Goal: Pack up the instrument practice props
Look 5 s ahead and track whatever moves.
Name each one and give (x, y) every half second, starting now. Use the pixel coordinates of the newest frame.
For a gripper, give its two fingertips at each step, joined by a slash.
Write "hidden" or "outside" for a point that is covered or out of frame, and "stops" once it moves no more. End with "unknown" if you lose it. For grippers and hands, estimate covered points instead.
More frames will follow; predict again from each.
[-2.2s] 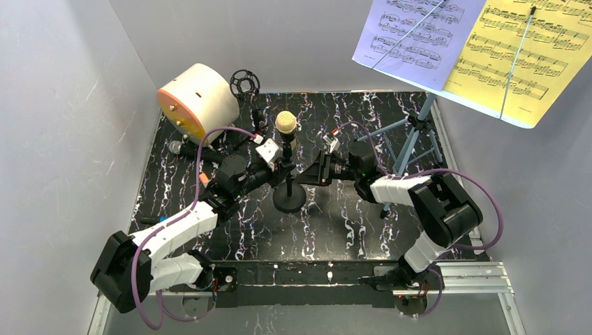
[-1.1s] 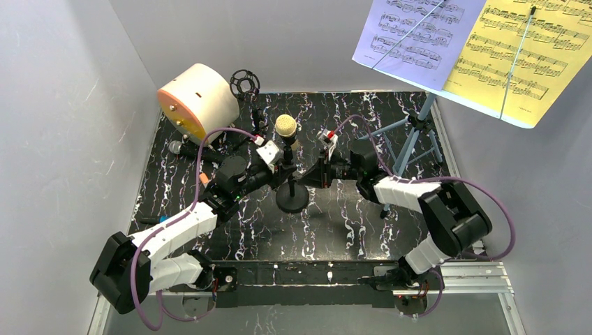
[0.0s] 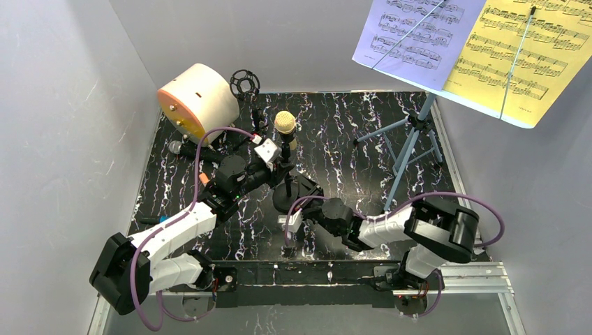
robot's right gripper: (297, 178)/(296, 177) (290, 187)/(293, 174) (300, 177)/(316, 163) (297, 180)/(305, 182) (295, 177)/(297, 179) (294, 179)/(295, 179) (295, 184)/(296, 180) (292, 183)/(293, 180) (291, 181)/(290, 179) (279, 193)/(282, 178) (290, 175)/(304, 161)

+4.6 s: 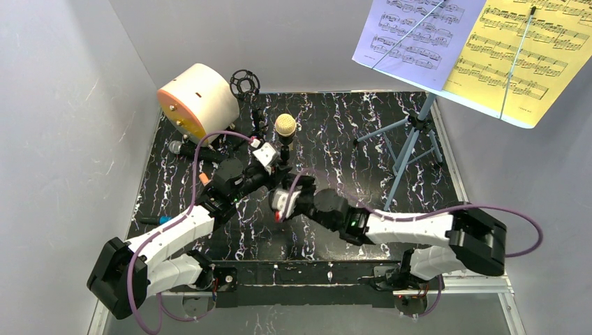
robot's right gripper: (280, 194)/(287, 174) (291, 173)/(304, 164) (289, 179)/(294, 181) (292, 182)/(292, 182) (292, 183)/(292, 183) (289, 181)/(289, 181) (288, 181)/(288, 181) (285, 190)/(290, 171) (295, 178)/(306, 169) (289, 185)/(292, 185) (291, 187)/(292, 186)

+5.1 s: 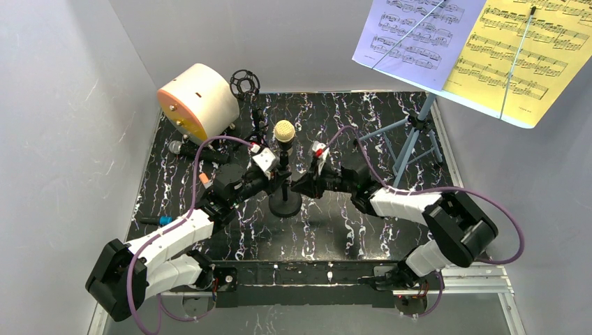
robot's right gripper: (291, 188)/(292, 186) (289, 178)/(289, 176) (292, 182)/(292, 173) (293, 183)/(306, 166) (290, 184)/(297, 182) (291, 188)/(291, 188) (292, 188)/(295, 180) (292, 184)/(298, 168) (284, 159)/(292, 144) (277, 167)/(281, 157) (278, 165)/(279, 160)

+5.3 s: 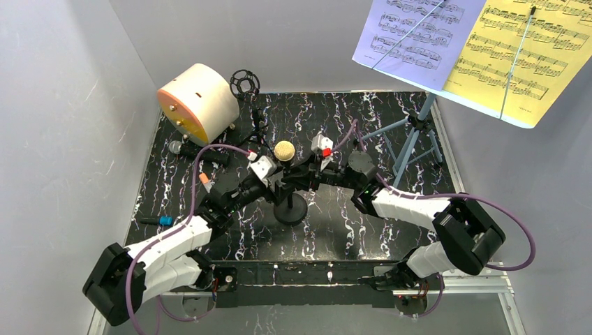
robot's left gripper: (284, 168)/(296, 183) (276, 167)/(292, 182) (273, 157)/(290, 169) (275, 147)/(294, 158) (279, 153)/(303, 164) (280, 158)/(293, 165) (278, 165)/(291, 172) (277, 172)/(289, 178) (269, 160)/(294, 172) (270, 161)/(295, 173) (277, 160)/(292, 170)

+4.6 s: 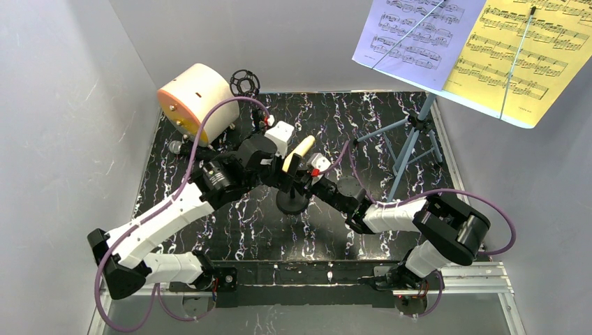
cream yellow microphone: (297, 155) (298, 155) (297, 155) (297, 154) (297, 154) (298, 154) (296, 155) (294, 156) (288, 163) (251, 177) (247, 184)
black round-base microphone stand: (292, 189) (292, 188) (292, 188) (293, 187) (293, 187) (293, 186) (295, 187) (298, 187) (304, 183) (308, 176) (310, 177)
robot's left gripper: (269, 162)/(293, 174) (280, 161)/(291, 169) (273, 157)/(293, 172) (279, 162)/(290, 172) (281, 162)/(293, 172) (281, 162)/(293, 172) (278, 165)/(289, 174) (274, 168)/(286, 177) (266, 172)/(278, 181) (233, 175)/(248, 183) (238, 177)/(252, 186)
robot's right gripper: (287, 174)/(291, 170) (287, 174)/(291, 169) (286, 173)/(290, 169) (287, 173)/(290, 168) (284, 174)/(291, 167) (285, 171)/(290, 166) (288, 172)/(292, 168) (289, 173)/(292, 168) (295, 168)/(299, 164) (309, 158)/(313, 155) (310, 169)/(321, 160)

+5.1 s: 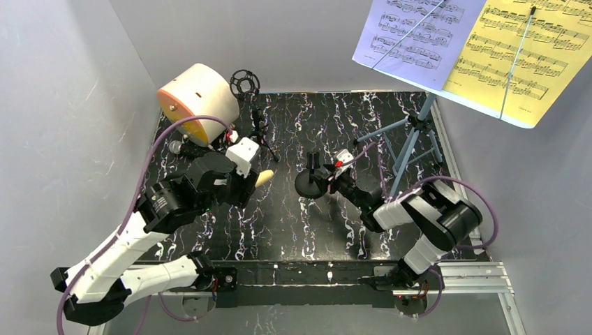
cream yellow microphone: (248, 185) (265, 194) (283, 204) (287, 210) (283, 200) (274, 181) (268, 183) (259, 182) (236, 177) (214, 175) (199, 174)
robot's left gripper: (240, 179)/(254, 187) (261, 188)/(272, 197) (278, 197)/(288, 207) (281, 201)/(290, 211) (256, 177)/(279, 189) (254, 185)/(276, 187) (269, 185)/(280, 184) (265, 182)/(272, 181) (229, 174)/(235, 168) (214, 174)/(217, 167) (197, 174)/(199, 167)
robot's right gripper: (311, 174)/(323, 164) (309, 189)/(319, 172) (301, 221)/(304, 200) (298, 220)/(298, 215) (295, 219)/(296, 211) (278, 201)/(282, 195) (271, 209)/(275, 203) (270, 208)/(279, 197) (287, 199)/(304, 182) (309, 189)/(331, 176) (317, 184)/(342, 173)

